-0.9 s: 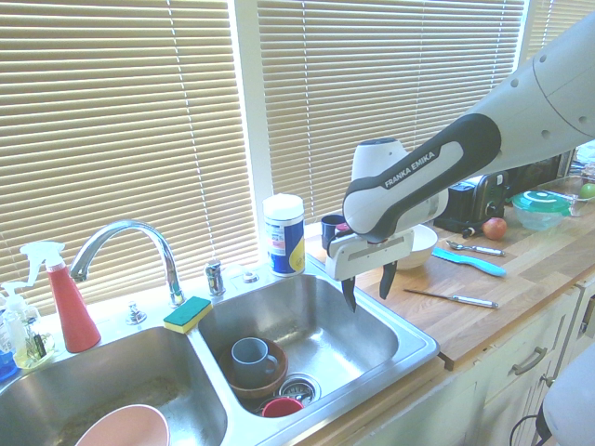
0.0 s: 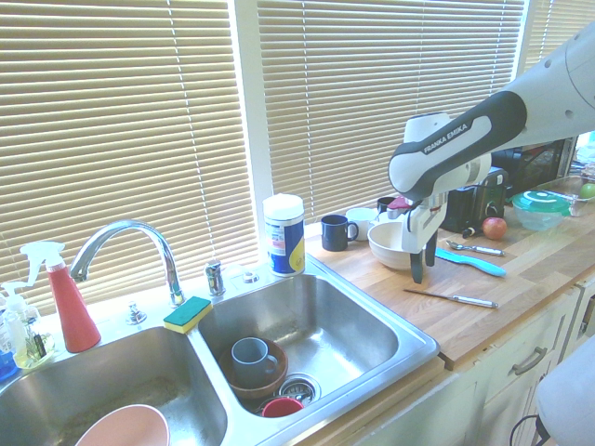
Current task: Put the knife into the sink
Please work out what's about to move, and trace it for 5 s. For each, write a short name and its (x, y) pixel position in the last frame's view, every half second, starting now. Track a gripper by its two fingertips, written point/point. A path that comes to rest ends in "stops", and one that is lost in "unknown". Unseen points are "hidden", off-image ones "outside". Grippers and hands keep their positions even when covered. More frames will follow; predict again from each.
silver knife: (453, 297) (453, 297) (453, 297) (453, 297) (453, 297) (443, 290) (427, 282) (365, 285) (309, 323) (303, 356) (300, 374)
robot gripper with black fingers: (417, 283)/(430, 266) (448, 297)/(458, 280) (475, 309)/(483, 292) (475, 309)/(481, 297) (474, 309)/(479, 301) (463, 301)/(468, 295) (445, 294)/(450, 288) (377, 298)/(383, 293) (315, 337)/(322, 334) (308, 371)/(315, 368) (304, 389)/(312, 386)

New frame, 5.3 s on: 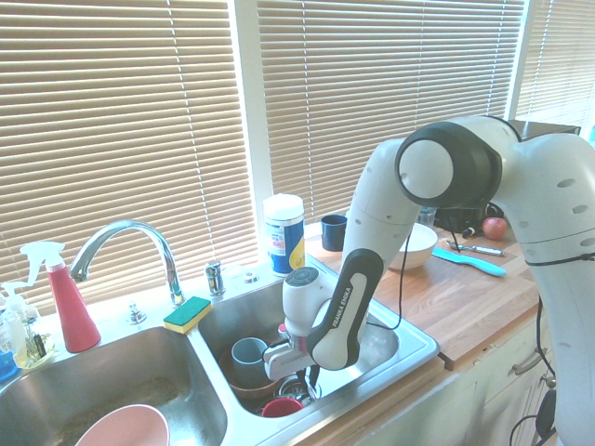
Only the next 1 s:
robot gripper with black fingers: (304, 390)/(312, 387) (301, 383)/(310, 380) (291, 360)/(310, 351)

